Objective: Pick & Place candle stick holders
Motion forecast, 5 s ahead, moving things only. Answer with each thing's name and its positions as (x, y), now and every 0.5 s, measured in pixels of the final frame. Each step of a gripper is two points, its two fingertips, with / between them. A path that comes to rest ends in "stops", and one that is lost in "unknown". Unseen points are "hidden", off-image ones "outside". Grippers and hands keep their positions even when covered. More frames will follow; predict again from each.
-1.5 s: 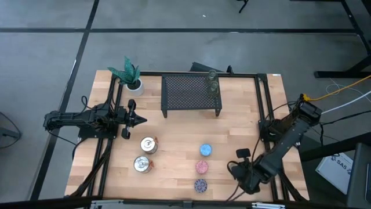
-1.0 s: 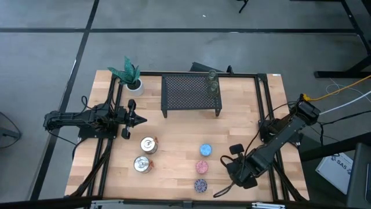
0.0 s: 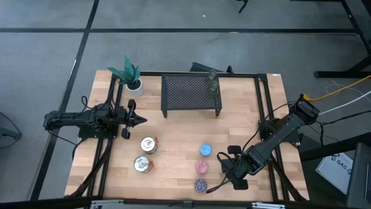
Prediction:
robot's right gripper: (230, 171)/(230, 169) (229, 172)/(229, 170) (234, 166)/(233, 165) (237, 147)/(237, 145) (229, 122)/(229, 120) (222, 110)/(221, 108) (218, 100)/(218, 99) (217, 98)/(217, 97) stops

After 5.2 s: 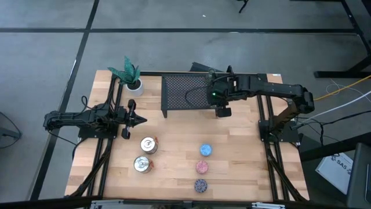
robot's right gripper: (215, 100)/(215, 96) (218, 104)/(218, 100) (215, 124)/(216, 115) (215, 141)/(213, 130) (210, 150)/(208, 139) (205, 154)/(204, 143) (205, 155)/(204, 142) (206, 157)/(205, 142) (206, 158)/(205, 143) (200, 154)/(199, 140) (203, 159)/(201, 147)

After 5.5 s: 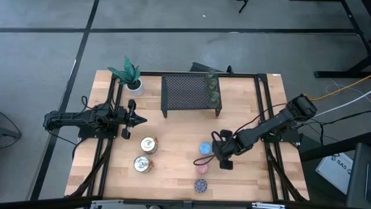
light blue round candle tin: (205, 148) (187, 147) (182, 146) stops
robot's left gripper: (147, 121)/(147, 121) (147, 121)/(147, 121) (147, 121)/(147, 121) (147, 121)/(147, 121) (147, 121)/(147, 121) (147, 121)/(147, 121) (147, 119)/(147, 119) (149, 121)/(149, 121) (147, 119)/(146, 123) (160, 123)/(158, 131) (174, 130)/(171, 139)
robot's right gripper: (219, 152)/(219, 152) (195, 149)/(195, 149) (201, 150)/(201, 150) (209, 148)/(209, 148) (213, 151)/(213, 150) (219, 145)/(219, 145) (223, 125)/(223, 125) (229, 122)/(229, 122) (230, 124)/(230, 124) stops

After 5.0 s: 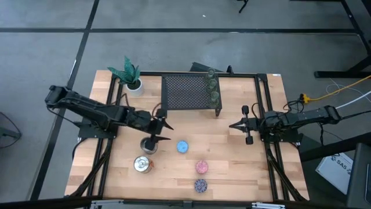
light blue round candle tin: (182, 146) (182, 146) (182, 146) (182, 147) (182, 148) (181, 148) (180, 149) (180, 146) (178, 127) (176, 104) (184, 84)
robot's left gripper: (174, 130)/(171, 139) (180, 131)/(177, 140) (181, 134)/(177, 147) (183, 140)/(179, 155) (183, 141)/(179, 156) (183, 143)/(179, 157) (182, 143)/(180, 155) (183, 141)/(182, 153) (180, 120)/(181, 131) (178, 98)/(180, 110) (185, 78)/(189, 88)

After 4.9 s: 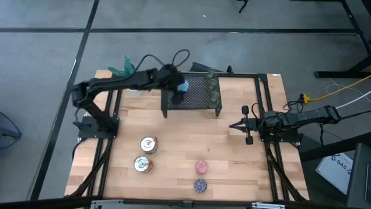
light blue round candle tin: (182, 86) (191, 77) (194, 79) (195, 79) (193, 77) stops
robot's left gripper: (183, 81)/(186, 91) (192, 74)/(195, 84) (194, 75)/(196, 85) (195, 74)/(197, 85) (190, 70)/(193, 83) (193, 84)/(192, 98) (189, 104)/(188, 118) (173, 126)/(174, 139) (177, 142)/(174, 156) (192, 151)/(184, 165) (196, 149)/(189, 162)

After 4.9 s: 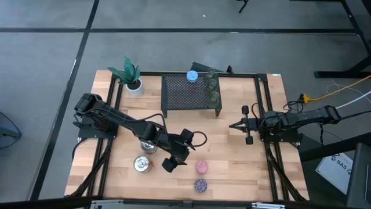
pink round candle tin: (202, 167) (202, 167) (202, 167) (202, 167) (202, 167) (201, 167) (200, 165) (198, 160) (194, 155) (191, 148) (189, 143)
robot's left gripper: (196, 150)/(187, 163) (204, 154)/(195, 165) (210, 158)/(202, 169) (208, 160)/(199, 172) (208, 163)/(198, 175) (208, 163)/(200, 174) (205, 160)/(200, 169) (203, 156)/(197, 166) (202, 150)/(196, 161) (198, 142)/(192, 154) (195, 136)/(191, 148)

